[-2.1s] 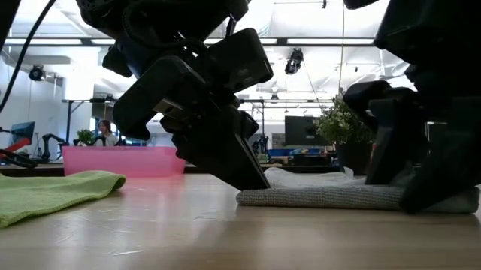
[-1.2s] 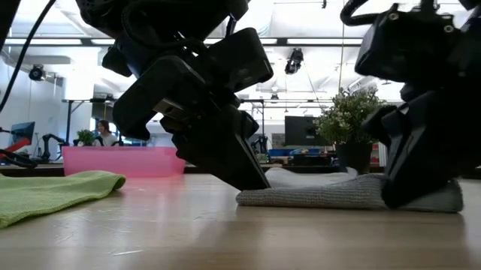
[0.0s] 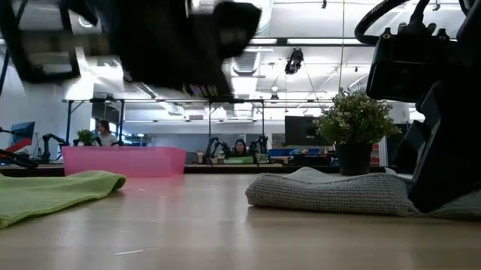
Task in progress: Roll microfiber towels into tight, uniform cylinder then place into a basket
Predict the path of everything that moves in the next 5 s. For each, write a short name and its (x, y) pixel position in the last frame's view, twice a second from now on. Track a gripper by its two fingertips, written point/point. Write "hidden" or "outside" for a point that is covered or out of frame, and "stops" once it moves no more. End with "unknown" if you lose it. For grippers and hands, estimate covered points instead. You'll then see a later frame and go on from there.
robot's left gripper: (230, 104)/(230, 104) (262, 128)/(227, 147) (280, 167)/(243, 197) (286, 171)/(250, 201) (287, 176)/(255, 205) (278, 180)/(253, 202) (283, 159)/(269, 174) (258, 150)/(243, 164) (261, 148)/(241, 167) (284, 152)/(266, 172) (270, 200)/(254, 216)
robot's right gripper: (426, 239)/(426, 239) (426, 238)/(426, 238) (422, 230)/(422, 230) (421, 229)/(421, 229) (420, 229)/(420, 229) (420, 228)/(420, 228) (420, 228)/(420, 228) (419, 227)/(419, 227) (419, 226)/(419, 226) (418, 224)/(418, 224) (417, 223)/(417, 223)

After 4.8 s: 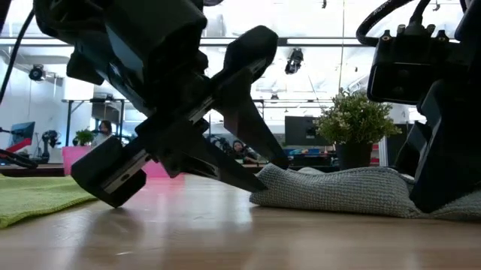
grey microfiber towel: (364, 193) (366, 194) (366, 194) (366, 193) (366, 192) (367, 196) (368, 196) (371, 191) stops
robot's left gripper: (281, 183)/(264, 202) (255, 213)/(237, 228) (246, 220)/(228, 234) (239, 193)/(222, 206) (309, 125)/(291, 137) (323, 190)/(313, 203) (313, 193)/(309, 203) (312, 195)/(309, 203) (311, 195)/(310, 203) (309, 198)/(312, 201) (307, 203)/(312, 202)
robot's right gripper: (417, 223)/(417, 223) (416, 222)/(416, 222) (415, 220)/(415, 220) (417, 212)/(410, 220) (410, 213)/(406, 218) (408, 212)/(405, 217) (410, 209)/(406, 215) (409, 160)/(398, 173) (420, 143)/(398, 156) (463, 114)/(435, 120) outside

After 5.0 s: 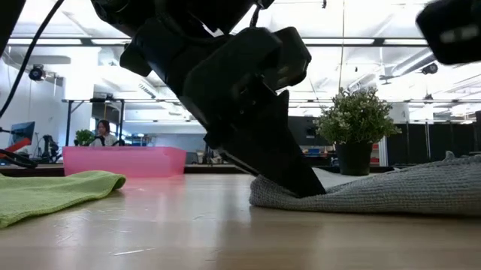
grey microfiber towel: (373, 190) (372, 191) (369, 193) (367, 195) (370, 196) (370, 194) (370, 192) (367, 193) (364, 195) stops
robot's left gripper: (307, 203)/(312, 202) (305, 204)/(314, 200) (305, 204)/(315, 200) (292, 214)/(301, 211) (291, 215)/(300, 212) (291, 215)/(300, 212) (291, 215)/(300, 212) (292, 214)/(301, 211) (293, 214)/(302, 210) (295, 182)/(295, 183) (300, 115)/(290, 119)
robot's right gripper: outside outside/(458, 166) (434, 211)/(401, 191) (477, 227)/(443, 210) (479, 210)/(452, 198) (479, 87)/(434, 83) (442, 203)/(420, 191) (401, 173)/(395, 169) (403, 219)/(397, 215) (413, 238)/(408, 235) (431, 233)/(425, 230)

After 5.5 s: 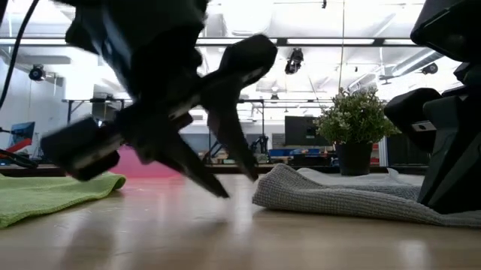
robot's left gripper: (251, 176)/(230, 191) (283, 150)/(264, 168) (258, 184)/(239, 201) (284, 156)/(267, 175) (282, 158)/(266, 177) (273, 147)/(253, 169) (288, 139)/(248, 182) (307, 147)/(269, 195) (295, 161)/(272, 189) (290, 165)/(271, 186) (276, 182)/(275, 183)
robot's right gripper: (434, 230)/(428, 227) (436, 230)/(430, 228) (436, 230)/(430, 227) (436, 230)/(430, 228) (437, 231)/(431, 228) (436, 233)/(431, 231) (443, 238)/(437, 236) (444, 239)/(439, 237) (445, 239)/(439, 237) (445, 239)/(439, 237) (439, 235)/(433, 233)

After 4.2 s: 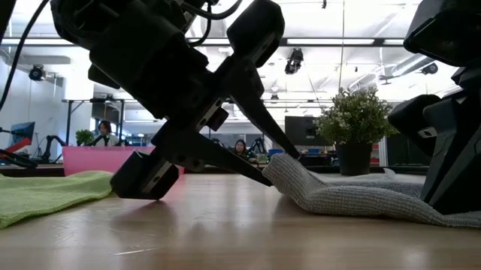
grey microfiber towel: (367, 196) (367, 197) (368, 196) (373, 190) (373, 163) (371, 167) (369, 171) (369, 173) (366, 174) (355, 182) (346, 196)
robot's left gripper: (291, 164)/(272, 187) (285, 170)/(268, 188) (279, 182)/(278, 183) (282, 159)/(282, 159) (306, 114)/(306, 114) (297, 127)/(297, 127) (288, 140)/(288, 140) (289, 140)/(289, 140) (281, 143)/(281, 143) (258, 153)/(258, 153) (221, 188)/(221, 188)
robot's right gripper: (445, 239)/(439, 237) (444, 238)/(438, 236) (437, 234)/(432, 232) (415, 152)/(402, 152) (418, 75)/(393, 89) (418, 99)/(389, 111) (423, 107)/(395, 121) (426, 164)/(394, 167) (417, 175)/(409, 175) (407, 170)/(406, 170) (369, 206)/(369, 206)

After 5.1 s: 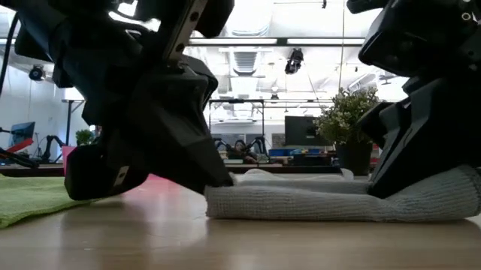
grey microfiber towel: (344, 199) (342, 195) (340, 191) (338, 188) stops
robot's left gripper: (217, 193)/(217, 193) (208, 201)/(208, 201) (207, 202)/(207, 202) (167, 211)/(152, 200) (215, 11)/outside (257, 87)/(230, 71) (281, 132)/(267, 126) (256, 153)/(235, 149) (259, 153)/(242, 147) (255, 162)/(240, 156) (290, 148)/(287, 144)
robot's right gripper: (373, 208)/(372, 208) (399, 217)/(398, 217) (403, 224)/(401, 224) (406, 228)/(405, 228) (408, 229)/(407, 229) (406, 226)/(405, 226) (406, 225)/(405, 225) (403, 224)/(402, 223) stops

